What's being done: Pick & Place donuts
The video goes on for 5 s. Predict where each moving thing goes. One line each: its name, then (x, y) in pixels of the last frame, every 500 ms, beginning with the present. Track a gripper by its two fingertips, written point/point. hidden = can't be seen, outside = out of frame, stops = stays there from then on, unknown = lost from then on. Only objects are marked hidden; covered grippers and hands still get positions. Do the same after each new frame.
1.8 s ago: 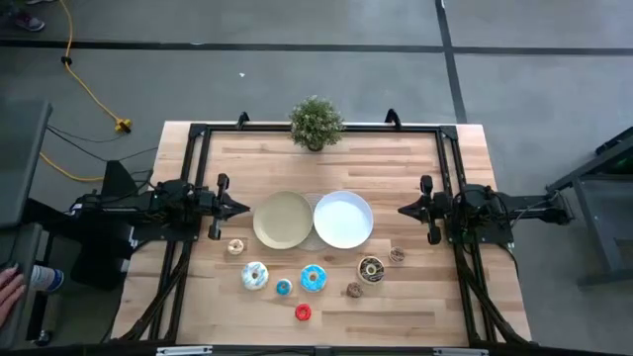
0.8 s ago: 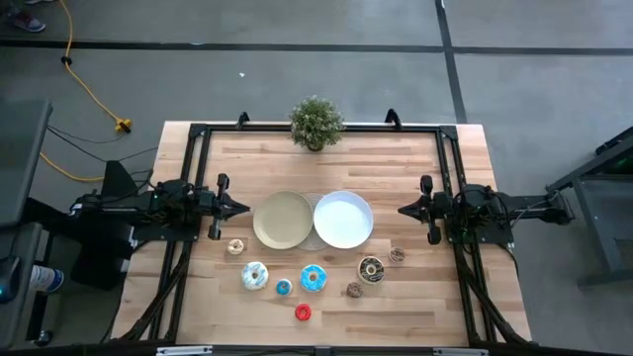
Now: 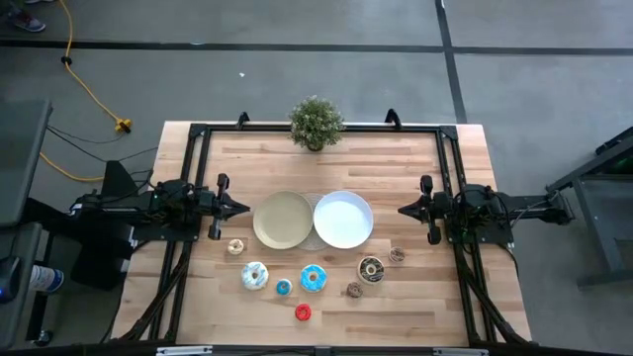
robot's left gripper: (250, 209)/(250, 209) (249, 210)/(249, 210) (248, 206)/(248, 206) (247, 211)/(247, 211) (240, 205)/(240, 205) (232, 202)/(231, 209) (227, 215)/(230, 229) (225, 223)/(230, 238) (235, 235)/(238, 252) stops

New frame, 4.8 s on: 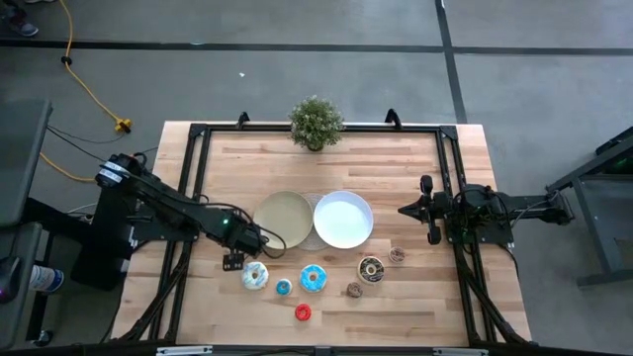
robot's left gripper: (239, 232)/(239, 254) (239, 236)/(238, 258) (239, 238)/(238, 257) (238, 240)/(238, 254) (238, 241)/(237, 253) (255, 232)/(252, 245) (271, 221)/(263, 231) (274, 227)/(264, 234) (277, 227)/(265, 236) (280, 217)/(267, 229) (281, 226)/(276, 243)

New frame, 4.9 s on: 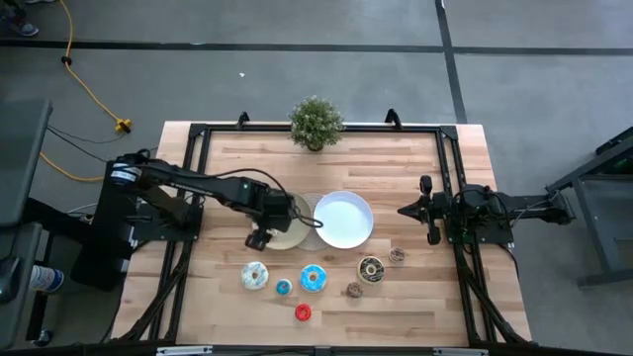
robot's left gripper: (280, 220)/(273, 236) (279, 250)/(274, 267) (279, 275)/(269, 294) (289, 287)/(277, 309) (293, 274)/(282, 299) (293, 275)/(283, 299) (292, 275)/(281, 300) (290, 279)/(281, 299) (287, 281)/(281, 297) stops

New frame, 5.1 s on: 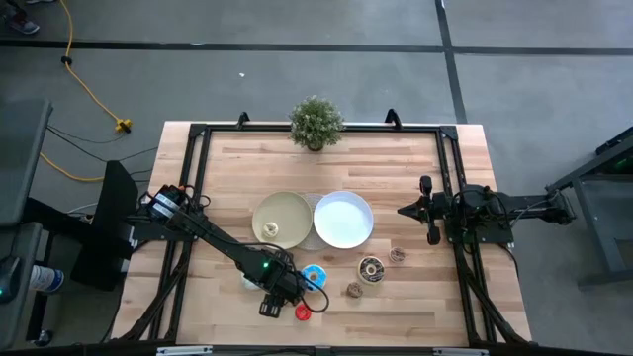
robot's left gripper: (286, 282)/(282, 298) (287, 280)/(283, 296) (289, 256)/(293, 271) (289, 224)/(298, 235) (285, 223)/(297, 231) (283, 225)/(295, 233) (284, 227)/(295, 237) (282, 225)/(296, 240) (284, 226)/(296, 242) (290, 268)/(283, 293) (296, 288)/(285, 313)

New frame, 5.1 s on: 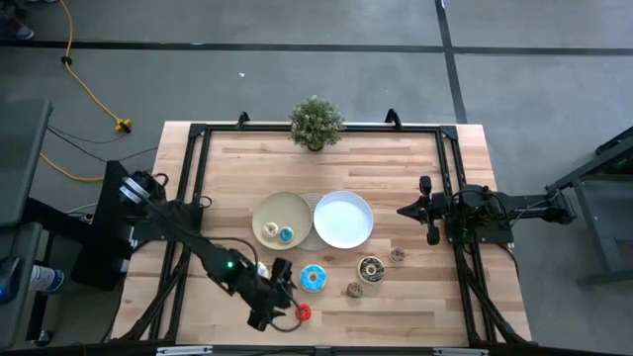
small red donut: (303, 312) (303, 312) (303, 312) (303, 312) (303, 312) (303, 312) (303, 312) (303, 312) (305, 312) (307, 295) (303, 249)
robot's left gripper: (296, 290)/(285, 315) (298, 297)/(289, 321) (295, 298)/(286, 322) (299, 302)/(291, 326) (304, 303)/(296, 327) (308, 301)/(302, 325) (308, 301)/(303, 322) (307, 305)/(303, 320) (309, 306)/(305, 321) (310, 287)/(309, 303) (304, 240)/(306, 256)

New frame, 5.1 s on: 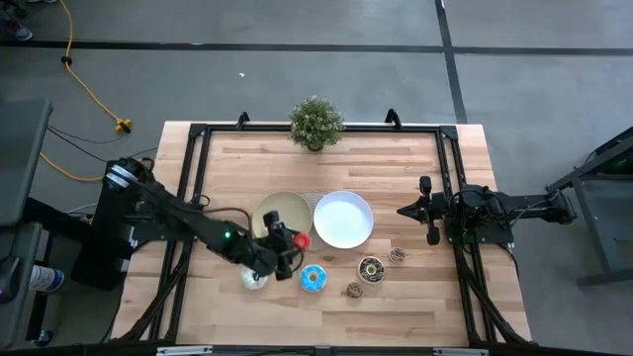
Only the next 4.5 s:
small red donut: (302, 240) (282, 221) (277, 217) (271, 213) (266, 209) (265, 212) (264, 213) (264, 213) hidden hidden
robot's left gripper: (301, 233)/(305, 248) (281, 212)/(287, 226) (266, 199)/(274, 209) (268, 201)/(276, 210) (267, 204)/(274, 214) (265, 207)/(274, 218) (264, 206)/(275, 219) (270, 204)/(279, 220) (287, 205)/(292, 225) (297, 203)/(301, 225)

